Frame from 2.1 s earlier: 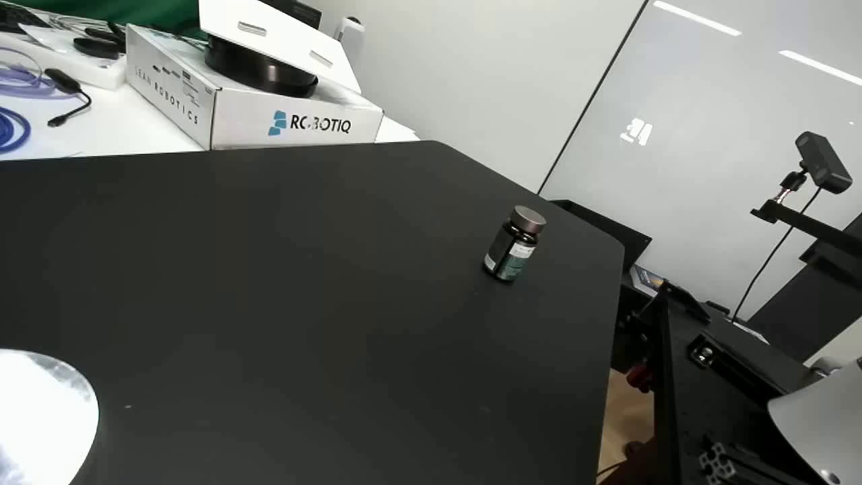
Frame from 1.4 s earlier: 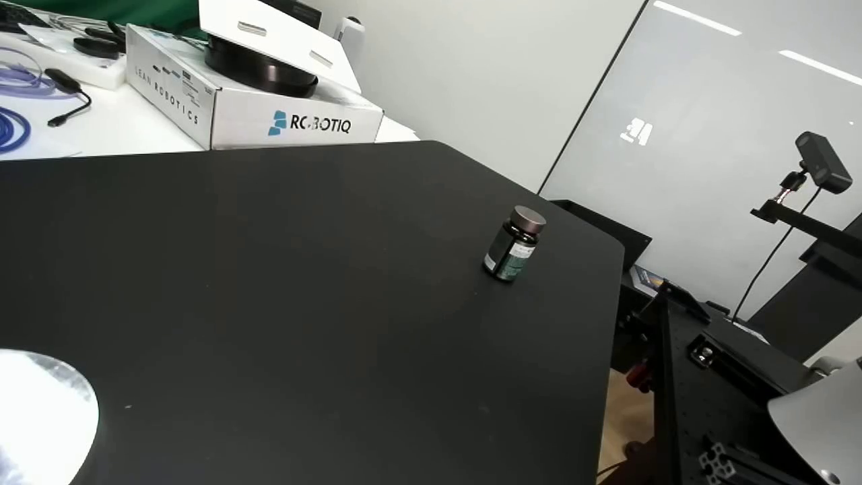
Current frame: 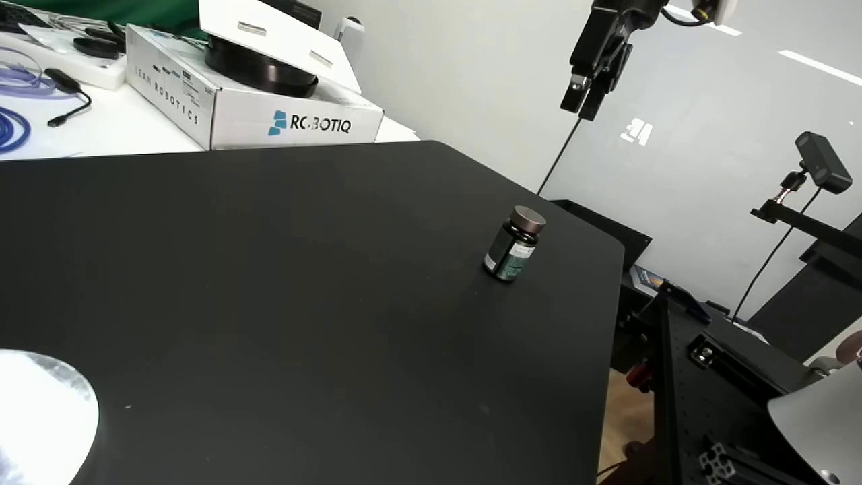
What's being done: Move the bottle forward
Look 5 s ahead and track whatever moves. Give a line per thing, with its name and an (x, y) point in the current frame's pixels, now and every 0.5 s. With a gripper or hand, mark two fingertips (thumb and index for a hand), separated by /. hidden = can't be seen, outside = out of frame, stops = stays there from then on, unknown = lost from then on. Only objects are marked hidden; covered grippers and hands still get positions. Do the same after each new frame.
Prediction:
human hand: outside outside (849, 303)/(858, 318) (836, 295)/(844, 309) (821, 285)/(829, 298) (819, 281)/(826, 294) (821, 279)/(828, 292) (822, 278)/(827, 292) (823, 277)/(825, 293) (818, 274)/(819, 287) (821, 265)/(823, 275)
gripper: (583, 118)/(568, 111) (565, 135)/(546, 131) (552, 181)/(531, 183) (553, 193)/(531, 197) (546, 196)/(524, 201) (532, 206)/(509, 212) (530, 210)/(506, 217) (535, 207)/(511, 216) (541, 212)/(517, 222) (531, 216)/(515, 223) (523, 204)/(507, 210)

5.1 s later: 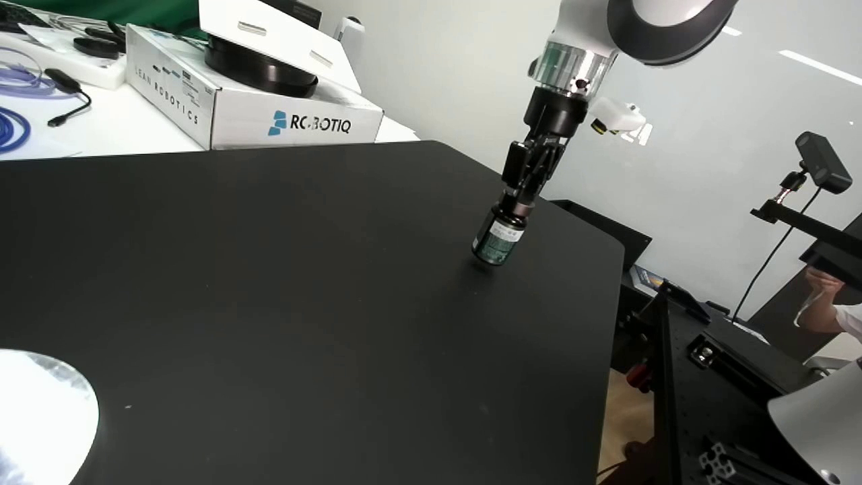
small dark bottle with green label: (502, 230) (501, 228) (500, 226) (486, 176) (464, 121) (436, 94) (407, 94) (402, 115) (402, 134) (402, 146) (401, 152)
human hand: (822, 264)/(824, 273) outside outside outside (842, 216)/(844, 228) (800, 212)/(799, 226) (771, 227)/(772, 239) (750, 237)/(755, 252) (737, 243)/(743, 260) (735, 243)/(742, 261) (746, 236)/(754, 255)
gripper: (523, 202)/(507, 207) (522, 199)/(506, 204) (521, 199)/(505, 204) (512, 150)/(495, 151) (489, 91)/(471, 87) (460, 66)/(440, 62) (423, 72)/(403, 68) (419, 92)/(400, 90) (420, 115)/(401, 115) (420, 127)/(402, 127) (422, 130)/(400, 131)

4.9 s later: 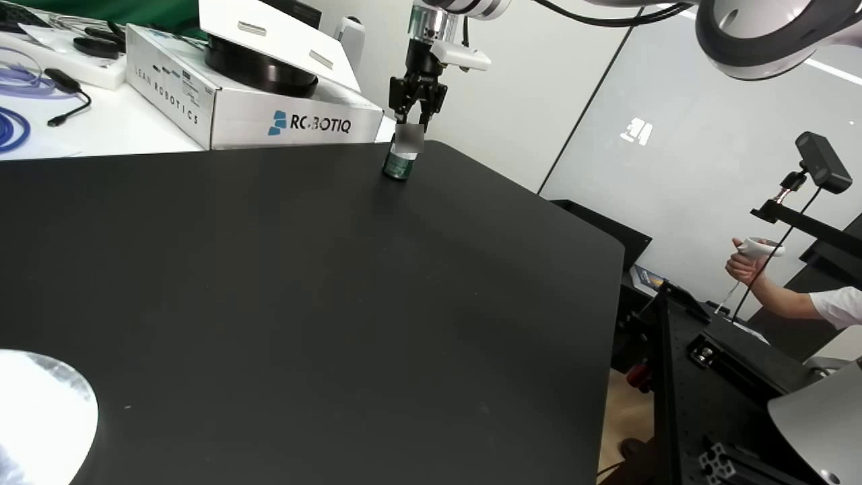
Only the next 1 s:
human hand: (735, 240)/(745, 259) (813, 210)/(812, 230) outside
gripper: (420, 131)/(401, 132) (427, 100)/(398, 97) (442, 52)/(414, 46)

